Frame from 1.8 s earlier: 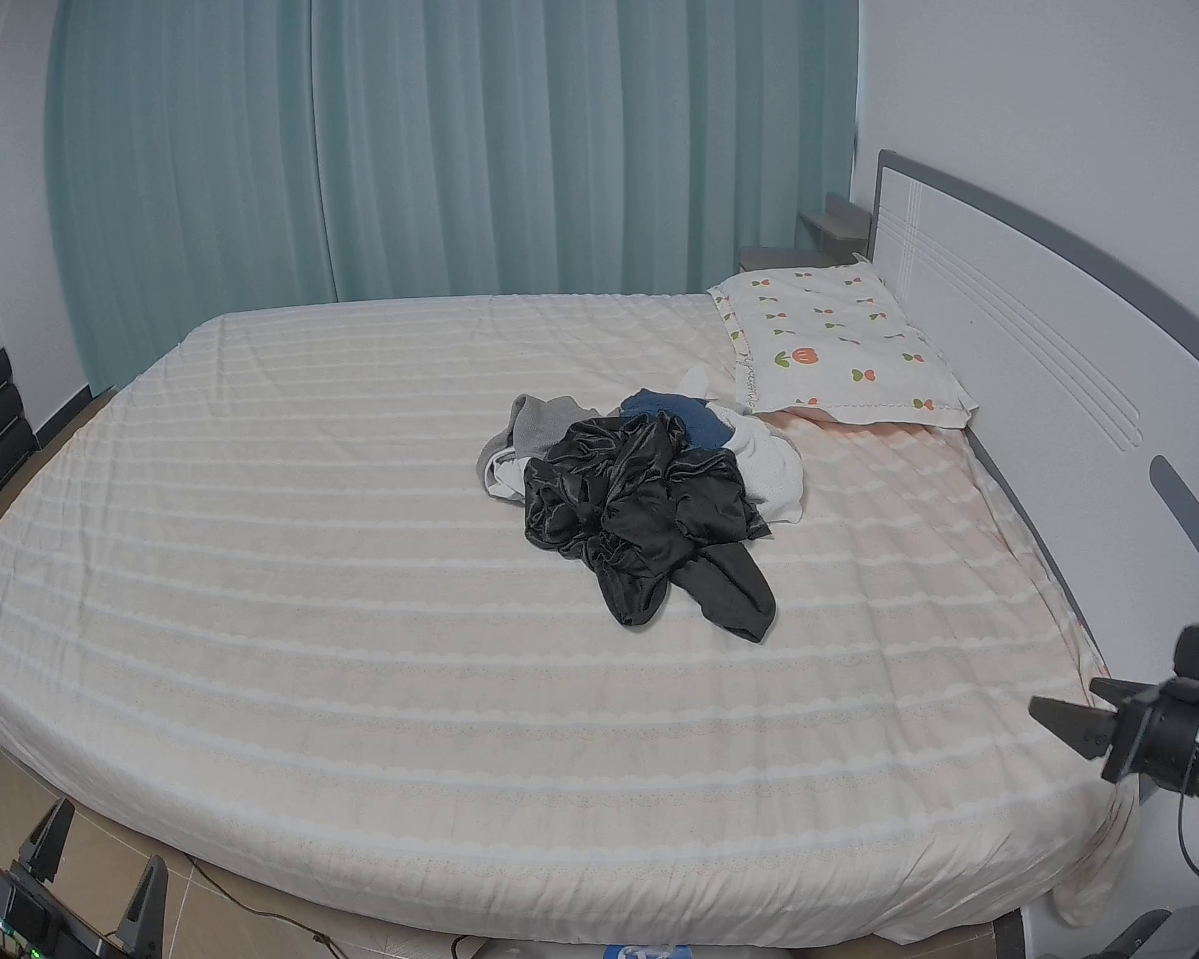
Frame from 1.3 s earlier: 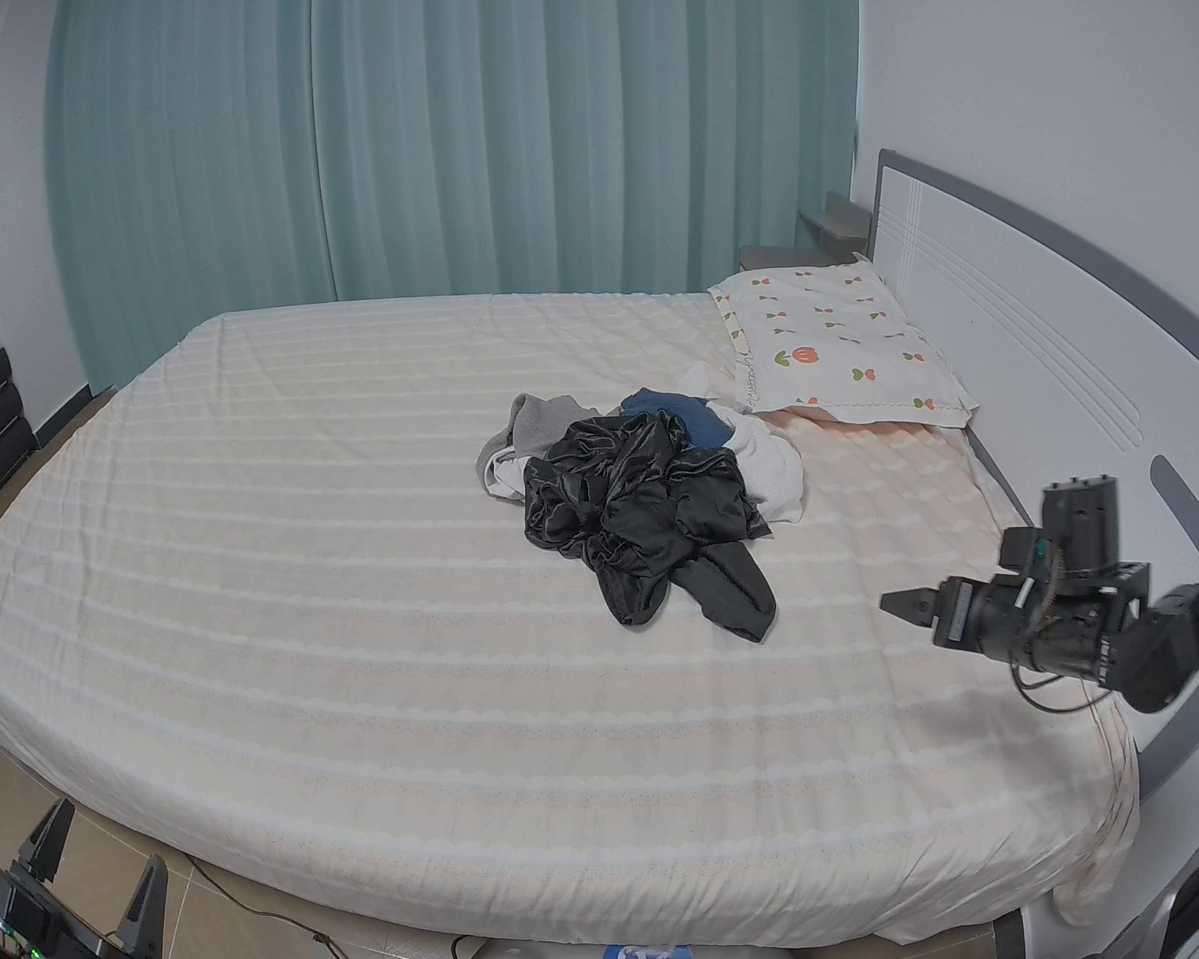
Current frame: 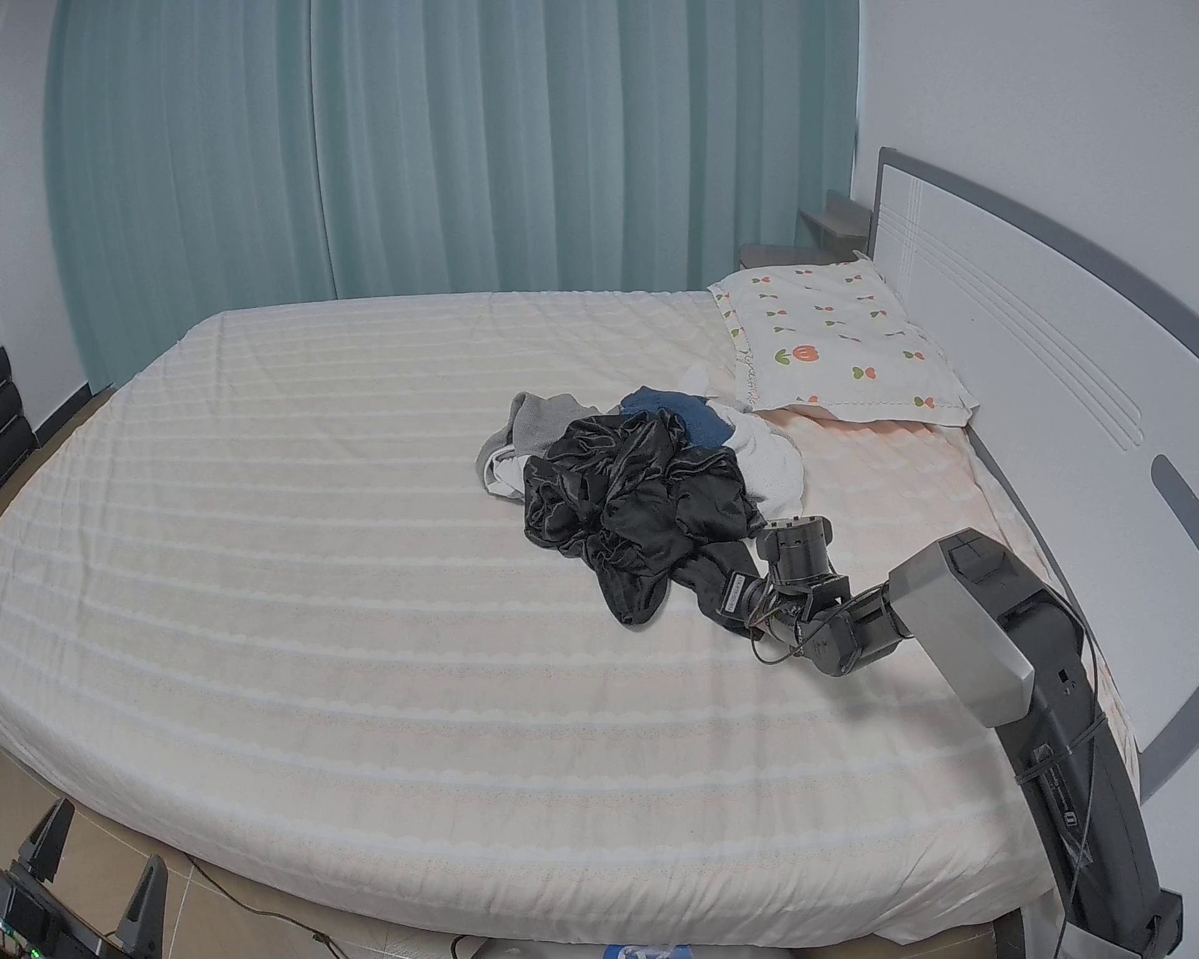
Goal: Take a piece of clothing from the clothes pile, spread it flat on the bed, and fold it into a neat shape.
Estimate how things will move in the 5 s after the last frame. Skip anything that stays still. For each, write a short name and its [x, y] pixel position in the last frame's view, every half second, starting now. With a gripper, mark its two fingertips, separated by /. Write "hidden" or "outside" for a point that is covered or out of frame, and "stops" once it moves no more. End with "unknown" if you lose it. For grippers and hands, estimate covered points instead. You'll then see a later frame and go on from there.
black T-shirt: [671, 553] [677, 563] [711, 593] [731, 632] [734, 621] [730, 586] [725, 577] [732, 549] [738, 534] [746, 566] [698, 576]
robot's left gripper: [69, 802]/[157, 857] [69, 802]/[157, 858] [69, 802]/[157, 857] [34, 754]/[115, 815] [168, 688]/[250, 759] [427, 689]/[535, 717] [566, 682]/[674, 692] [606, 666]/[702, 659] [604, 664]/[664, 655] [583, 652]/[590, 649] [507, 511]/[514, 507]
robot's right gripper: [731, 584]/[745, 588] [749, 592]/[753, 594] [784, 626]/[788, 627] [837, 636]/[841, 637] [814, 527]/[817, 529] [777, 403]/[781, 406] [758, 418]/[761, 420] [773, 342]/[775, 346] [808, 282]/[810, 287] [838, 359]/[840, 362] [819, 374]/[821, 377]

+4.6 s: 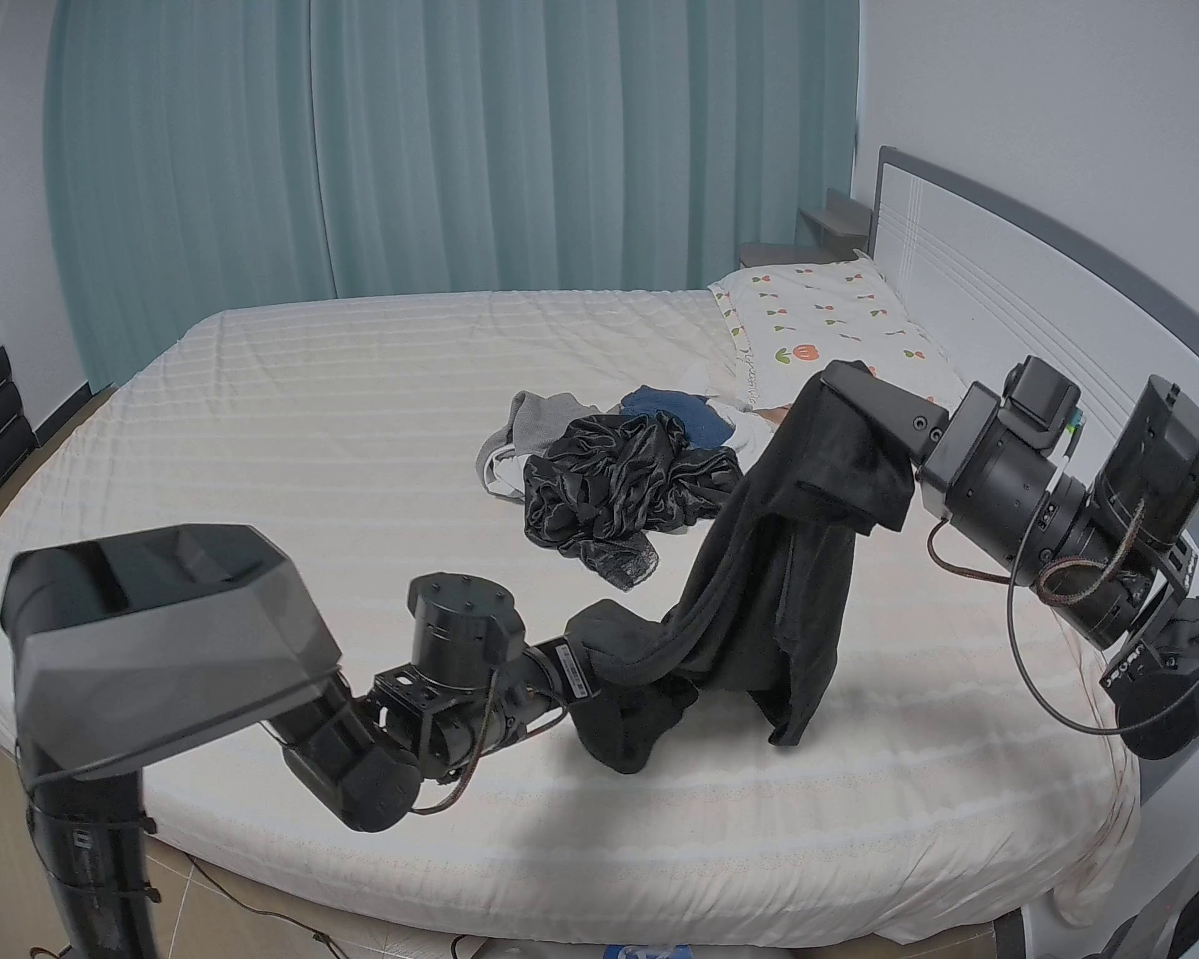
black T-shirt: [747, 573] [690, 576] [666, 634] [663, 640] [661, 635] [653, 627] [643, 619] [634, 611] [627, 611] [633, 624] [654, 622]
robot's left gripper: [578, 639]/[585, 636] [497, 512]/[504, 508] [512, 588]/[518, 583] [510, 593]/[516, 588] [501, 587]/[507, 582] [484, 562]/[490, 557] [460, 541]/[466, 535] [438, 527]/[443, 521] [428, 523]/[434, 517] [436, 541]/[442, 535] [433, 564]/[439, 558]
robot's right gripper: [837, 372]/[839, 376] [826, 360]/[829, 364] [816, 510]/[819, 513] [807, 535]/[810, 538] [800, 526]/[803, 529] [791, 490]/[794, 493] [770, 447]/[774, 450] [763, 419]/[767, 422] [757, 421]/[762, 424] [793, 457]/[796, 460] [850, 478]/[853, 480]

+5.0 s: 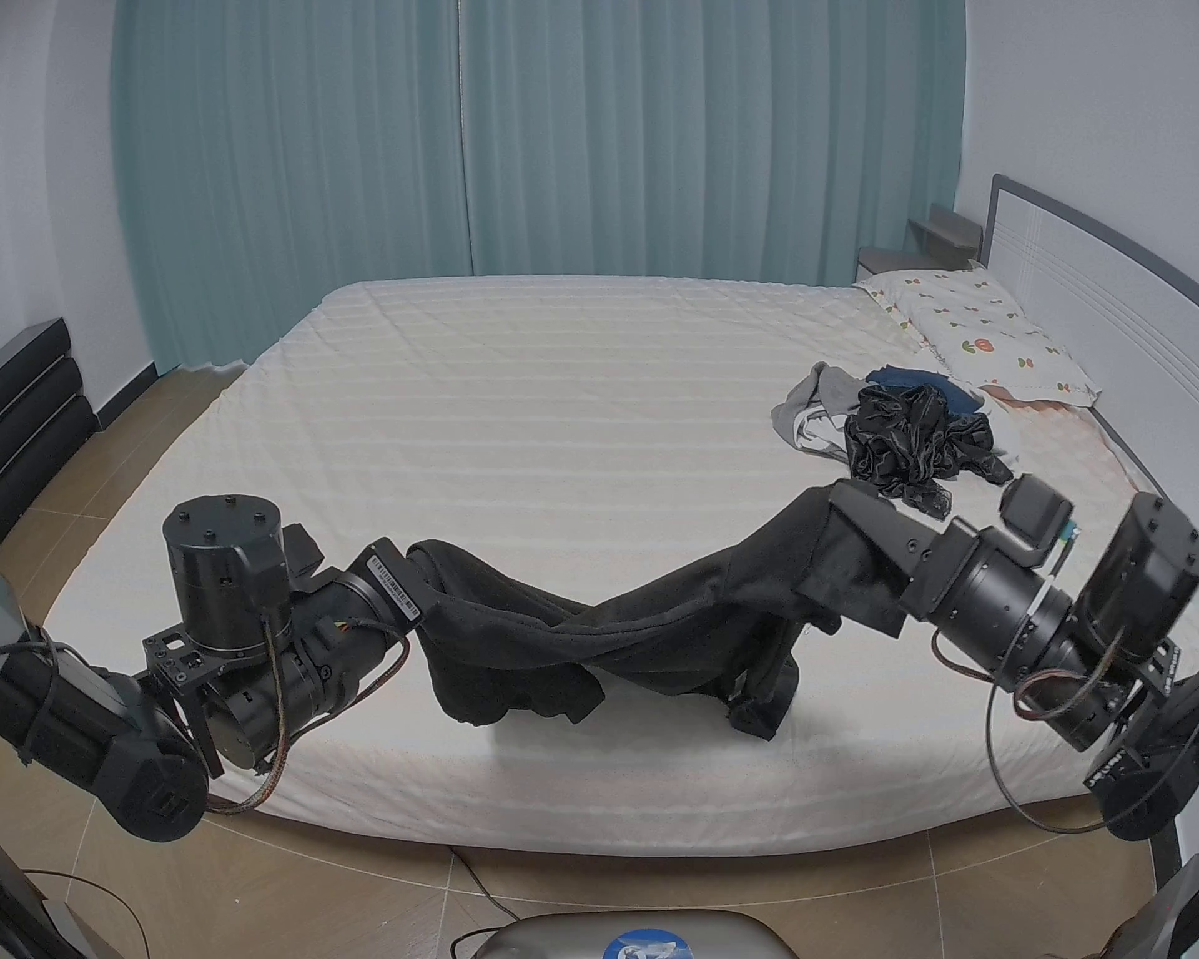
black T-shirt: [656, 622] [712, 523] [710, 531] [706, 547] [693, 592] [681, 638] [670, 675] [666, 678] [661, 679] stops
robot's left gripper: [431, 561]/[437, 556] [393, 503]/[399, 497] [412, 474]/[418, 467] [463, 512]/[469, 506] [511, 545]/[516, 540] [491, 572]/[546, 519] [445, 544]/[501, 489] [427, 514]/[489, 471] [420, 506]/[481, 465] [423, 551]/[483, 509] [403, 597]/[456, 543]
robot's right gripper: [860, 468]/[863, 470] [1044, 220]/[1043, 227] [1016, 97]/[1017, 104] [890, 181]/[893, 186] [838, 303]/[842, 307] [775, 377]/[827, 414] [818, 450]/[876, 483] [823, 503]/[880, 531] [816, 564]/[872, 589] [825, 624]/[879, 646] [834, 641]/[882, 669]

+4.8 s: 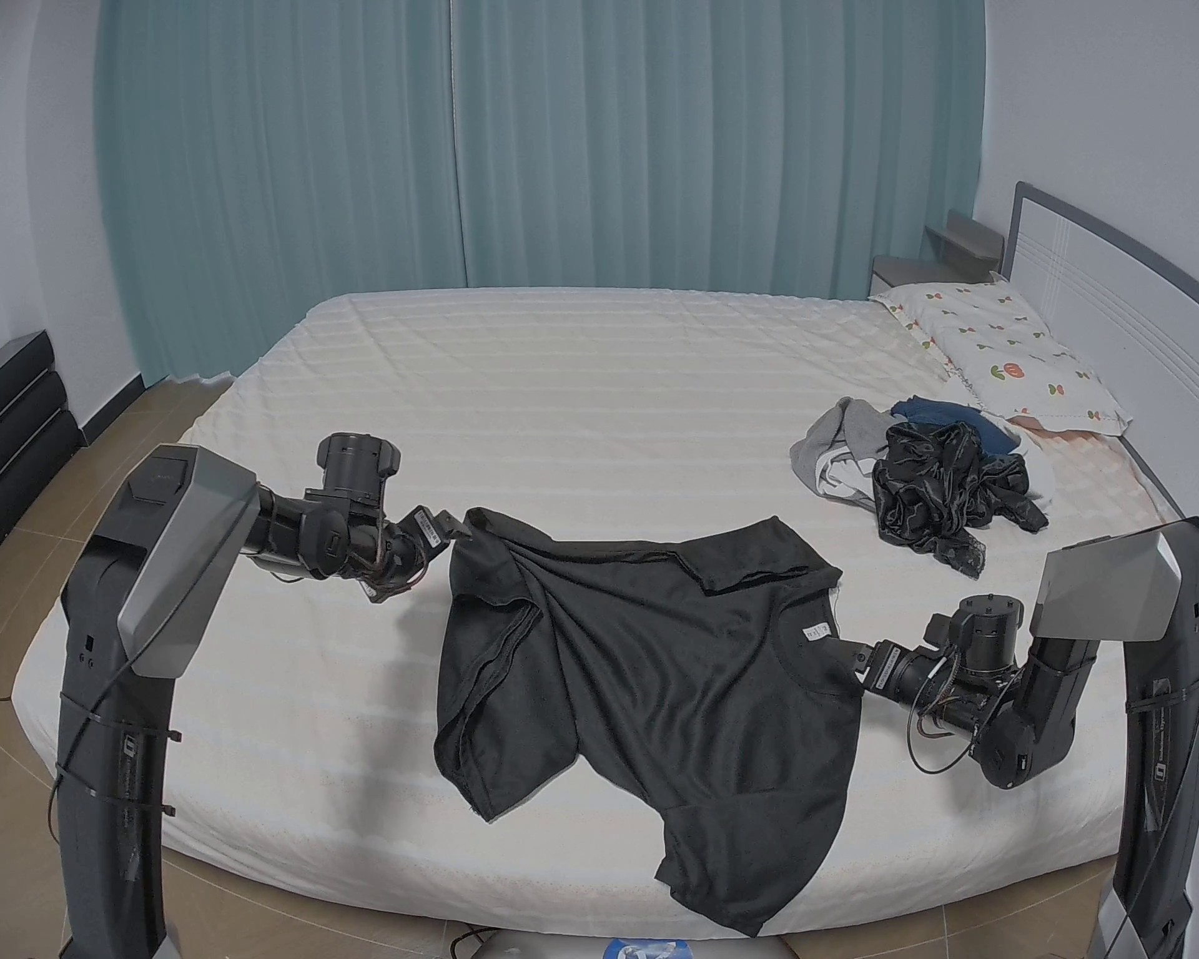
robot's left gripper: [407, 587]/[464, 539] [406, 646]/[459, 588] [417, 681]/[464, 613] [413, 720]/[464, 655] [421, 721]/[476, 658] [449, 724]/[509, 664] [435, 711]/[497, 652] [452, 713]/[518, 659] [442, 727]/[516, 687] [444, 722]/[449, 720] [350, 676]/[354, 675]
robot's right gripper: [833, 637]/[884, 662] [833, 650]/[880, 680] [821, 677]/[860, 705] [890, 682]/[893, 684] [921, 669]/[923, 671] stops

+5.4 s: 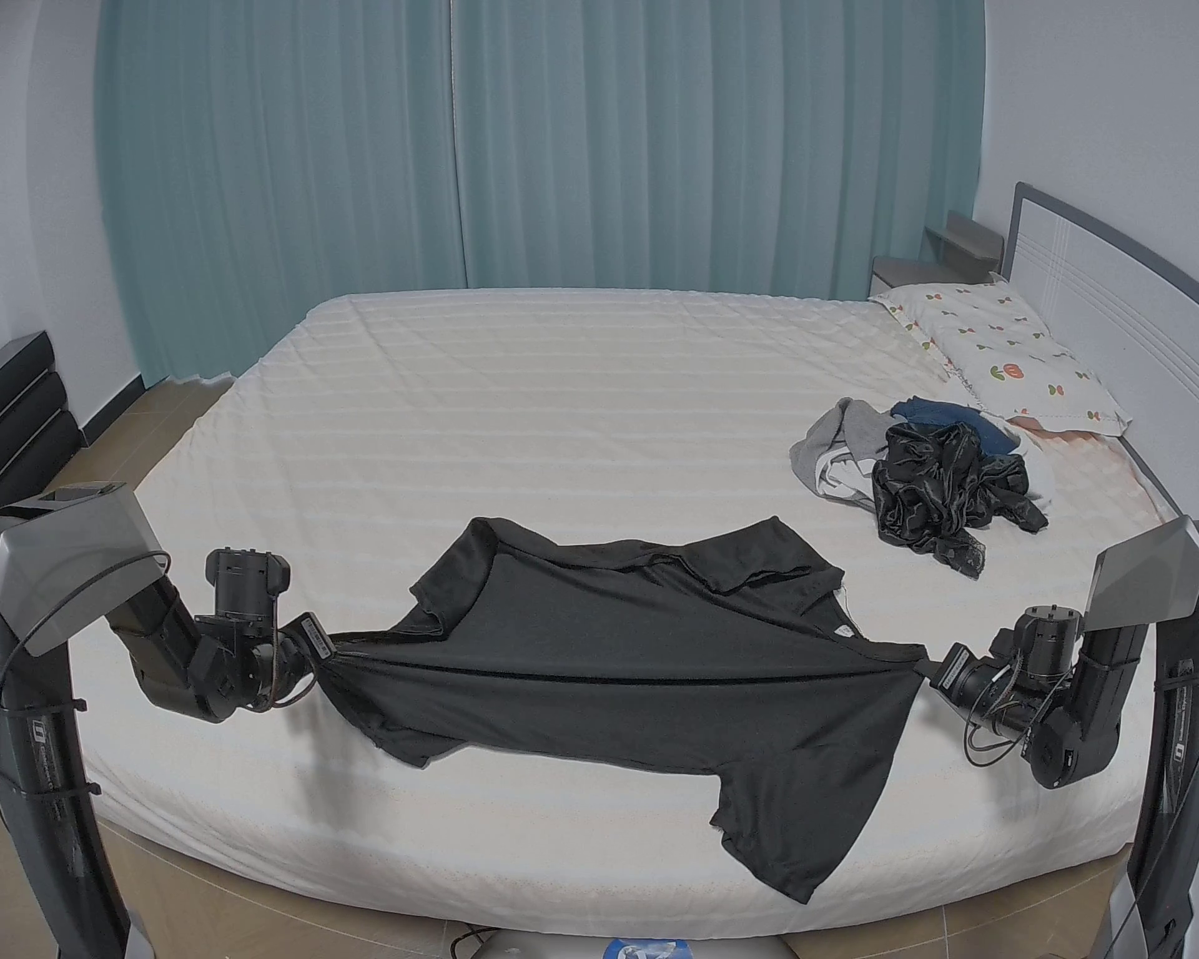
black T-shirt: [659, 671] [658, 669] [658, 669] [658, 671] [658, 671] [662, 671] [663, 671] [662, 674] [655, 689] [648, 704] [637, 708]
robot's left gripper: [307, 651]/[311, 649] [316, 640]/[338, 616] [310, 647]/[346, 584] [311, 636]/[336, 565] [343, 700]/[390, 644] [384, 745]/[451, 702] [411, 742]/[452, 724] [411, 738]/[415, 736] [333, 763]/[337, 762] [289, 805]/[294, 805] [286, 815]/[290, 816]
robot's right gripper: [926, 658]/[928, 660] [915, 643]/[940, 669] [887, 671]/[923, 705] [843, 746]/[888, 764] [875, 771]/[877, 771] [917, 748]/[920, 748] [920, 740]/[923, 741] [922, 738]/[924, 738] [926, 734]/[929, 735] [936, 762]/[939, 762] [933, 735]/[945, 737]

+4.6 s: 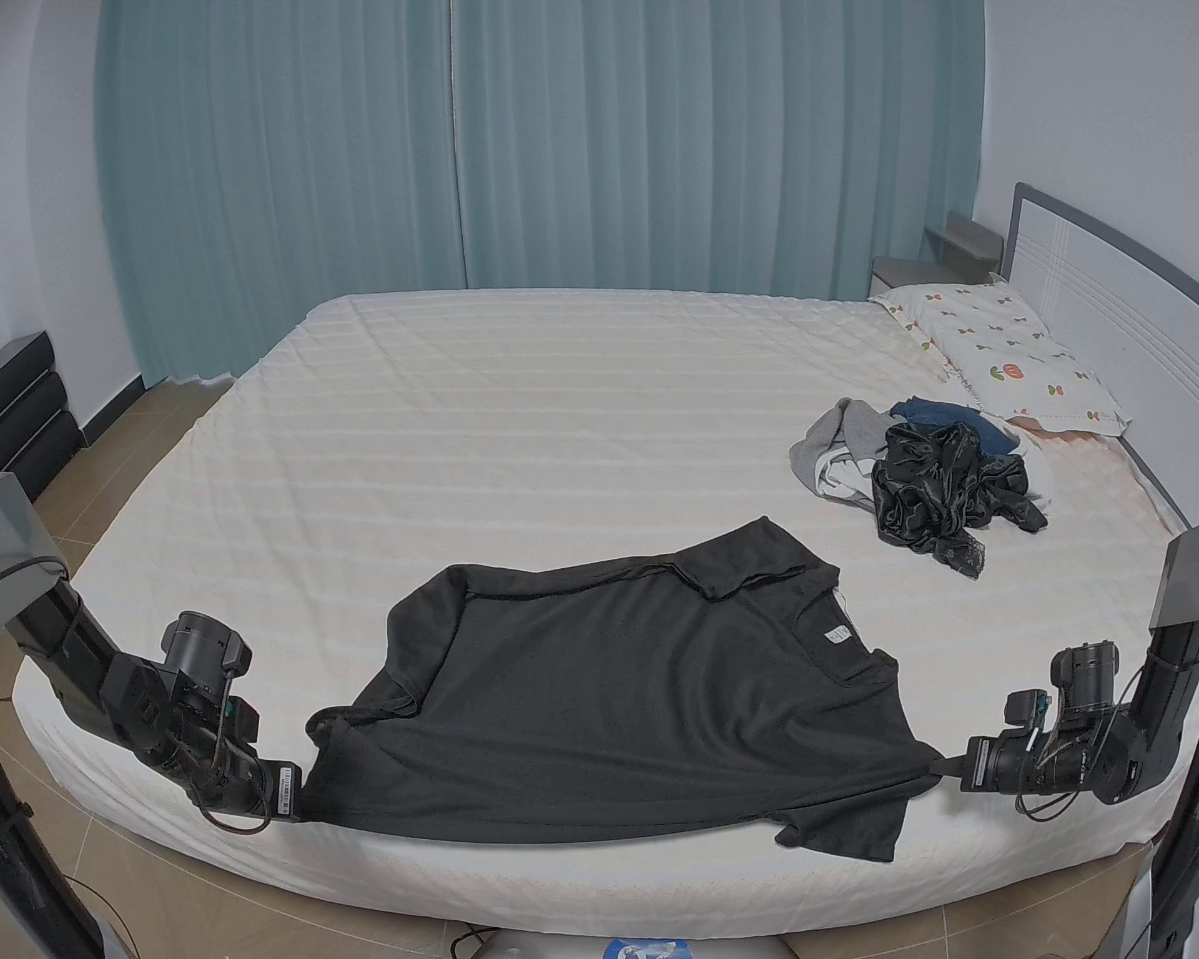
black T-shirt: [644, 708] [635, 708] [628, 708] [628, 709] [629, 719] [627, 733] stops
robot's left gripper: [286, 811]/[291, 812] [288, 817]/[292, 818] [294, 819]/[299, 820] [294, 819]/[299, 820] [298, 831]/[303, 832] [305, 861]/[317, 865] [263, 806]/[347, 809] [333, 678]/[401, 634] [367, 642]/[427, 601] [384, 604]/[392, 597] [374, 594]/[377, 591]
robot's right gripper: [937, 756]/[940, 757] [921, 731]/[951, 736] [855, 782]/[902, 772] [838, 820]/[843, 818] [890, 840]/[893, 839] [897, 853]/[912, 847] [893, 791]/[949, 785] [876, 729]/[925, 749] [866, 730]/[914, 752] [862, 735]/[911, 756] [859, 739]/[908, 760]

